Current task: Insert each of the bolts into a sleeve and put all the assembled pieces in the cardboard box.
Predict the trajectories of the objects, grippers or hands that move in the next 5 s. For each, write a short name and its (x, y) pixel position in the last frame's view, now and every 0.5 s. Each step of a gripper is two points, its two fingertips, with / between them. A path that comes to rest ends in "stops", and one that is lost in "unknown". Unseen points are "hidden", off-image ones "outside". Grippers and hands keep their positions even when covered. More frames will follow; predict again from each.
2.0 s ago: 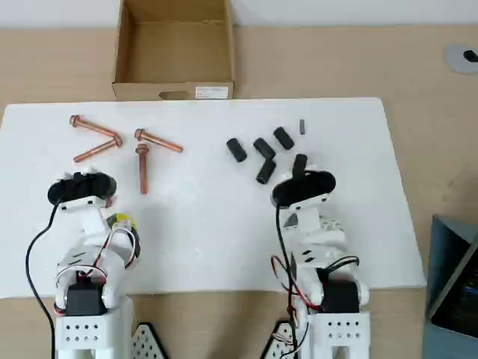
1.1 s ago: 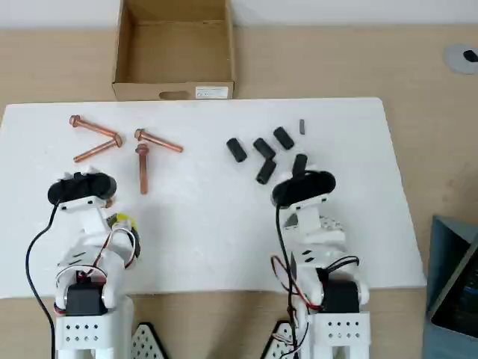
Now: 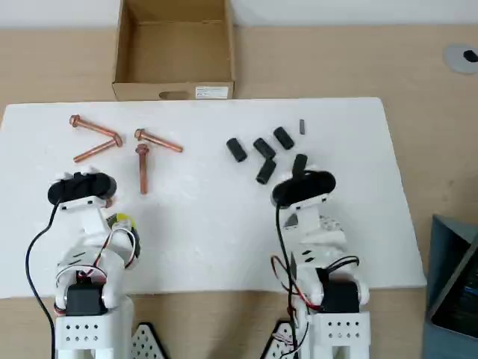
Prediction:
left gripper: (107, 215)/(114, 215) (111, 215)/(118, 215) (105, 202)/(112, 200) (97, 198)/(106, 196) (87, 189)/(98, 187) (82, 187)/(95, 184) (80, 187)/(97, 184) (79, 190)/(99, 186) (79, 191)/(100, 187) (78, 188)/(99, 183) (71, 163)/(88, 157)
right gripper: (293, 209)/(300, 208) (294, 212)/(302, 210) (297, 207)/(305, 205) (303, 164)/(314, 161) (297, 130)/(311, 125) (287, 132)/(302, 124) (280, 139)/(297, 130) (274, 143)/(291, 134) (276, 143)/(288, 135) (293, 128)/(305, 121) (319, 126)/(333, 122)

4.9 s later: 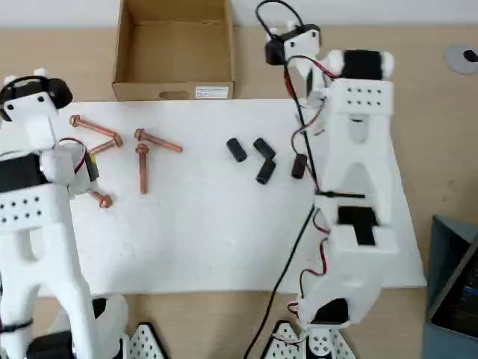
copper bolt: (93, 126) (93, 126) (93, 126) (93, 127) (93, 128) (93, 129) (90, 129) (92, 111) (87, 60) (88, 7) (91, 73)
copper bolt: (99, 149) (99, 149) (99, 149) (99, 149) (99, 149) (99, 150) (101, 165) (102, 176) stops
left gripper: (69, 166)/(89, 159) (77, 149)/(85, 151) (84, 132)/(80, 142) (88, 121)/(78, 136) (87, 121)/(78, 134) (86, 120)/(79, 131) (84, 120)/(78, 129) (87, 101)/(81, 108) (79, 43)/(89, 40) (83, 3)/(97, 2) (84, 69)/(99, 67)
right gripper: (317, 124)/(330, 120) (330, 135)/(344, 131) (343, 145)/(357, 143) (349, 152)/(363, 150) (345, 152)/(359, 150) (340, 152)/(354, 149) (339, 151)/(353, 148) (341, 144)/(355, 141) (344, 138)/(359, 133) (339, 178)/(354, 172) (336, 180)/(351, 175)

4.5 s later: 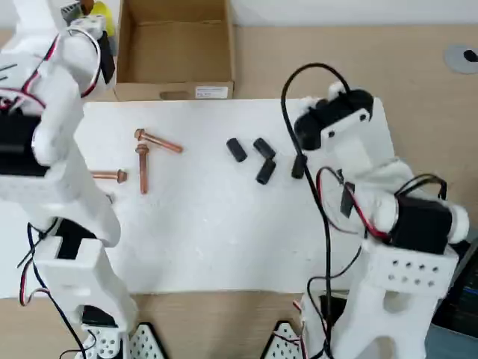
copper bolt: (88, 7) (91, 73) (94, 138) (107, 184) (140, 185) (166, 186) (178, 185) (187, 187) (193, 190) (199, 208) (204, 213)
black sleeve: (342, 176) (340, 178) (337, 180) (317, 194) (259, 188) (226, 206) (212, 215) stops
left gripper: (83, 3)/(97, 2) (84, 69)/(99, 67) (86, 134)/(101, 131) (96, 179)/(111, 172) (124, 175)/(139, 167) (149, 174)/(164, 166) (161, 172)/(175, 164) (171, 175)/(185, 167) (178, 177)/(193, 172) (190, 202)/(205, 200) (192, 211)/(212, 216)
right gripper: (339, 178)/(354, 172) (336, 180)/(351, 175) (332, 182)/(348, 179) (310, 197)/(326, 193) (252, 194)/(267, 185) (220, 213)/(235, 202) (206, 223)/(221, 209) stops

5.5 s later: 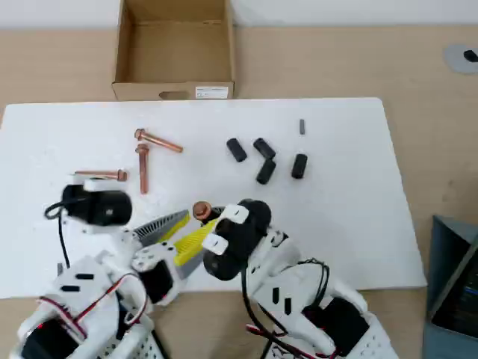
copper bolt: (206, 215) (213, 209) (255, 177) hidden hidden hidden hidden hidden hidden hidden hidden
black sleeve: (210, 217) (217, 213) (256, 182) hidden hidden hidden hidden hidden hidden hidden (223, 73)
left gripper: (187, 211)/(218, 220) (131, 185)/(137, 186) (105, 203)/(112, 202) (105, 209)/(112, 208) (106, 213)/(113, 213) stops
right gripper: (205, 225)/(219, 209) (210, 220)/(225, 206) (247, 188)/(264, 179) (228, 123)/(244, 115) (213, 72)/(227, 65) (201, 45)/(213, 39) (195, 51)/(208, 43) (197, 50)/(210, 41) (205, 58)/(219, 47) (217, 74)/(232, 61) (229, 91)/(245, 80)

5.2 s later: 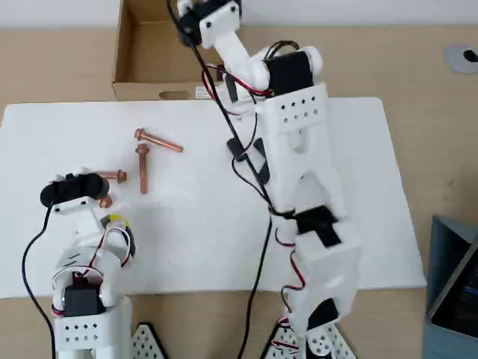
black sleeve: (237, 150) (237, 150) (237, 150) (237, 150) (237, 150) hidden hidden hidden (343, 179) (342, 195) (342, 205)
left gripper: (107, 215)/(114, 215) (107, 215)/(114, 215) (107, 215)/(114, 215) (107, 215)/(114, 215) (107, 215)/(114, 215) (107, 215)/(114, 215) (107, 215)/(113, 215) (104, 211)/(111, 211) (92, 195)/(100, 194) (107, 179)/(107, 178) (138, 164)/(126, 164)
right gripper: (233, 99)/(250, 90) (237, 138)/(255, 130) (232, 152)/(250, 143) (230, 154)/(246, 146) (232, 155)/(243, 147) (241, 124)/(254, 117) (270, 113)/(284, 109) (324, 141)/(340, 140) (338, 180)/(355, 180) (335, 197)/(353, 197) (334, 206)/(351, 206)

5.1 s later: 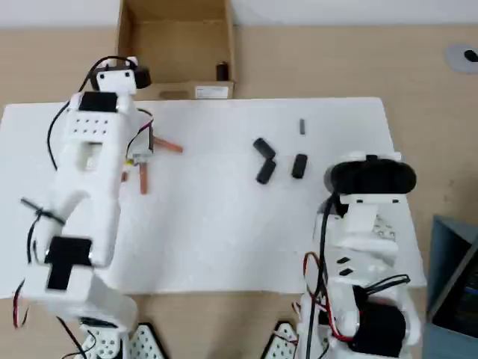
copper bolt: (143, 168) (143, 168) (139, 170) (135, 172) (129, 161) (125, 174) (127, 188) (129, 189) (138, 184) (168, 176) (185, 182)
black sleeve: (341, 206) (341, 206) (341, 206) (341, 206) (344, 207) (344, 209) hidden hidden hidden (224, 198) (214, 203)
left gripper: (145, 161)/(129, 161) (152, 159)/(131, 157) (146, 161)/(130, 160) (141, 164)/(129, 163) (134, 152)/(124, 152) (130, 161)/(119, 161) (127, 176)/(122, 174) (120, 180)/(126, 175) (121, 178)/(135, 170) (148, 170)/(162, 161) (164, 174)/(179, 165)
right gripper: (334, 207)/(351, 207) (333, 206)/(350, 206) (333, 206)/(350, 206) (333, 206)/(350, 206) (336, 208)/(353, 208) (336, 210)/(353, 210) (320, 207)/(337, 206) (294, 204)/(310, 200) (259, 201)/(274, 194) (218, 205)/(232, 192) (209, 210)/(222, 196)

